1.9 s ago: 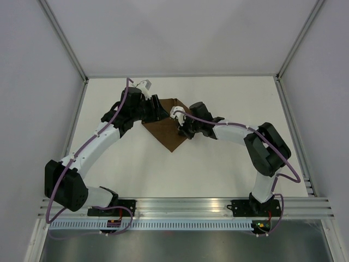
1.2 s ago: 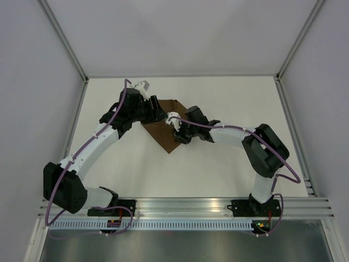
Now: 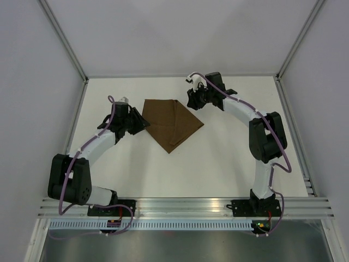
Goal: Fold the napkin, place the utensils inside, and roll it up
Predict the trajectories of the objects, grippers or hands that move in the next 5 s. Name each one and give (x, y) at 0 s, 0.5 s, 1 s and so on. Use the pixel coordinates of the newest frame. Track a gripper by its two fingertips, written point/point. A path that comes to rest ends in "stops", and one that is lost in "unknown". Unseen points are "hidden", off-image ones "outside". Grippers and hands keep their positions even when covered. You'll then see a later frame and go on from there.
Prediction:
brown cloth napkin: (170, 123) (170, 123) (174, 122) (180, 122) (182, 123) stops
robot's left gripper: (145, 127)/(149, 124) (147, 134)/(150, 132) (150, 127)/(153, 124) (159, 120)/(163, 118) (159, 119)/(166, 116) (149, 98)/(157, 94) (139, 84)/(149, 80) (137, 85)/(148, 82) (139, 92)/(150, 90) (142, 97)/(152, 95) (145, 97)/(156, 100)
robot's right gripper: (188, 106)/(191, 103) (191, 119)/(194, 116) (195, 123)/(198, 120) (200, 132)/(203, 130) (204, 137)/(208, 134) (201, 128)/(207, 120) (186, 145)/(188, 134) (186, 148)/(186, 138) (185, 145)/(185, 138) (185, 143)/(185, 141) (185, 142)/(185, 140)

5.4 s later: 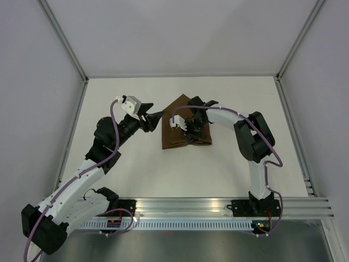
robot's left gripper: (154, 103)/(163, 110) (174, 118)/(181, 128) (181, 134)/(186, 145) (185, 143)/(189, 154) (187, 139)/(190, 151) (191, 144)/(192, 147) (192, 145)/(192, 147) (192, 146)/(193, 147) (192, 146)/(192, 147) (192, 145)/(192, 146) (193, 150)/(194, 150)
robot's right gripper: (190, 143)/(190, 142) (192, 144)/(191, 143) (193, 145)/(193, 145) (194, 146)/(194, 146) (194, 147)/(194, 146) (195, 147)/(195, 147) (195, 147)/(195, 146) (198, 147)/(198, 144) (205, 133)/(206, 129) (214, 137)/(216, 131) (200, 152)/(201, 144)

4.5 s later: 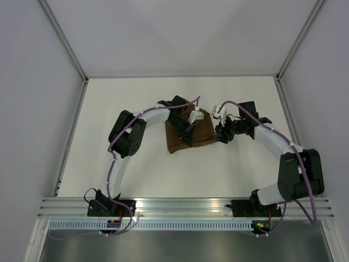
brown cloth napkin: (189, 127) (188, 131) (187, 132) stops
robot's left gripper: (192, 145)/(192, 146) (193, 151)/(194, 151) (193, 152)/(193, 152) (191, 152)/(191, 152) (188, 142)/(190, 143) (172, 119)/(176, 120) (154, 105)/(161, 107) (170, 124)/(177, 130) (185, 147)/(190, 155) (190, 148)/(195, 157) (190, 149)/(192, 153)
robot's right gripper: (213, 139)/(215, 133) (199, 152)/(200, 144) (194, 155)/(194, 148) (193, 152)/(192, 149) (192, 153)/(192, 150) (193, 152)/(192, 149) stops

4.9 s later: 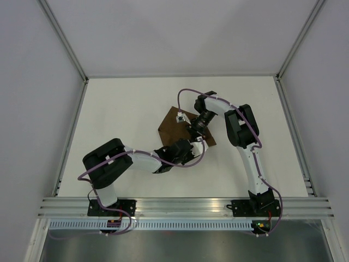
brown cloth napkin: (184, 134) (186, 133) (188, 133) (190, 133) (191, 135) stops
robot's left gripper: (189, 149)/(192, 153) (192, 149)/(193, 151) (194, 149)/(195, 150) (196, 148)/(196, 149) (195, 153)/(195, 153) (194, 155)/(194, 155) (189, 147)/(191, 148) (175, 121)/(180, 124) (171, 126)/(178, 131) (192, 143)/(196, 152) (194, 147)/(196, 156)
robot's right gripper: (193, 149)/(193, 148) (194, 149)/(194, 148) (197, 138)/(198, 135) (211, 139)/(213, 133) (202, 155)/(202, 144) (199, 155)/(199, 151) (198, 155)/(197, 154) stops

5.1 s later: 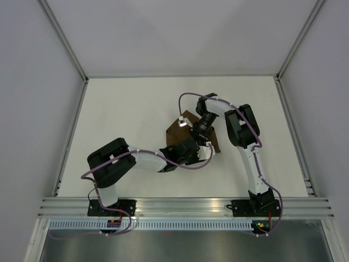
robot's left gripper: (194, 147)/(196, 155) (195, 150)/(196, 152) (197, 149)/(198, 151) (198, 148)/(198, 149) (195, 149)/(196, 150) (193, 152)/(194, 153) (189, 144)/(191, 147) (176, 113)/(181, 117) (174, 111)/(181, 116) (193, 143)/(196, 151) (192, 148)/(195, 157)
robot's right gripper: (197, 153)/(197, 153) (197, 153)/(197, 152) (199, 144)/(199, 141) (218, 128)/(219, 123) (206, 152)/(207, 141) (201, 153)/(200, 148) (199, 151)/(198, 149) (201, 153)/(201, 151) stops

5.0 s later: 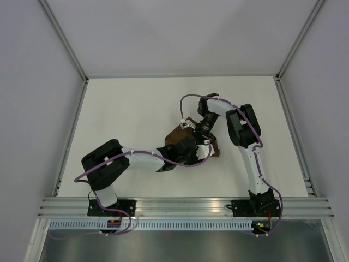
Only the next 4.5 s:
brown cloth napkin: (191, 140) (191, 140) (193, 139) (194, 139) (195, 142) (191, 148) (189, 150) stops
robot's left gripper: (193, 148)/(196, 157) (196, 150)/(197, 154) (199, 150)/(199, 150) (200, 149)/(201, 149) (200, 152)/(200, 152) (196, 160)/(197, 160) (196, 161)/(196, 161) (195, 161)/(195, 161) (192, 143)/(194, 146) (175, 112)/(180, 115)
robot's right gripper: (202, 154)/(202, 154) (202, 154)/(202, 154) (203, 152)/(204, 150) (215, 131)/(216, 126) (213, 151)/(216, 141) (205, 162)/(206, 151) (204, 167)/(204, 156) (202, 164)/(201, 161) (200, 163)/(200, 160) (201, 161)/(201, 159)

